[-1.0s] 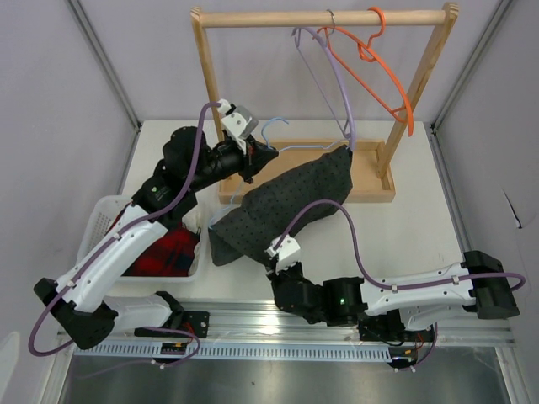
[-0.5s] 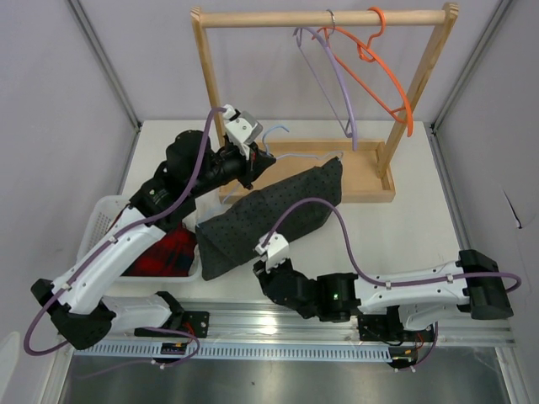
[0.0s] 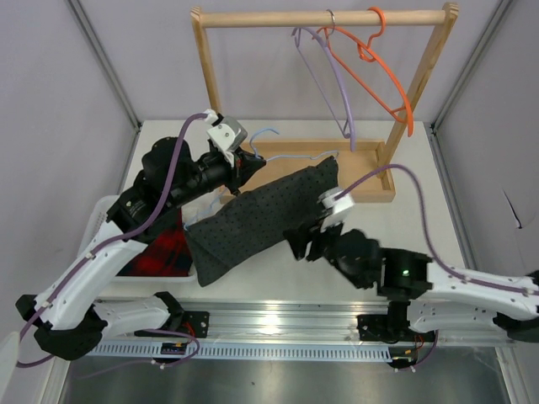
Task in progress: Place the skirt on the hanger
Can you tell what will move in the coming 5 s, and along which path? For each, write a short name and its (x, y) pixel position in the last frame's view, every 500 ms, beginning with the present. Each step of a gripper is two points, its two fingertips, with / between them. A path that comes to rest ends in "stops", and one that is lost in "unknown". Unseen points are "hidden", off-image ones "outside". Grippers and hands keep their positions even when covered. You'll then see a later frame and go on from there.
dark grey dotted skirt: (261, 221) (254, 226) (253, 232) (253, 232) (255, 229) (254, 225) (254, 207) (244, 187) (238, 156) (239, 127) (252, 115)
light blue hanger: (261, 176) (252, 184) (252, 189) (252, 188) (252, 184) (251, 177) (244, 165) (236, 145) (229, 111) (227, 82) (235, 72)
robot's left gripper: (265, 160)/(265, 160) (254, 169)/(254, 169) (254, 174)/(254, 174) (255, 174)/(255, 174) (252, 168)/(252, 168) (252, 157)/(252, 157) (244, 141)/(244, 141) (233, 120)/(233, 120) (228, 75)/(228, 75) (226, 52)/(226, 52) (229, 42)/(229, 42)
robot's right gripper: (285, 231)/(301, 223) (333, 185)/(348, 184) (324, 194)/(335, 192) (323, 194)/(328, 193) (335, 195)/(335, 195) (333, 197)/(333, 197) (328, 187)/(338, 187) (335, 178)/(347, 177) (339, 169)/(352, 168) stops

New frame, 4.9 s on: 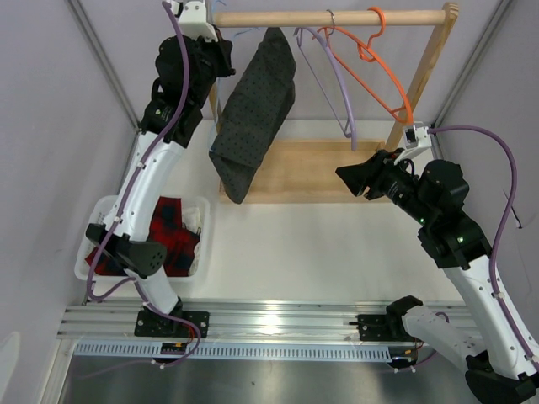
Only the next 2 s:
dark grey dotted skirt: (253, 114) (248, 116) (238, 126) stops
light blue hanger: (235, 72) (237, 75) (228, 79) stops
robot's left gripper: (229, 42)/(229, 42) (231, 48)/(231, 48) (221, 49)/(234, 48) (199, 47)/(223, 45) (205, 128)/(229, 136)

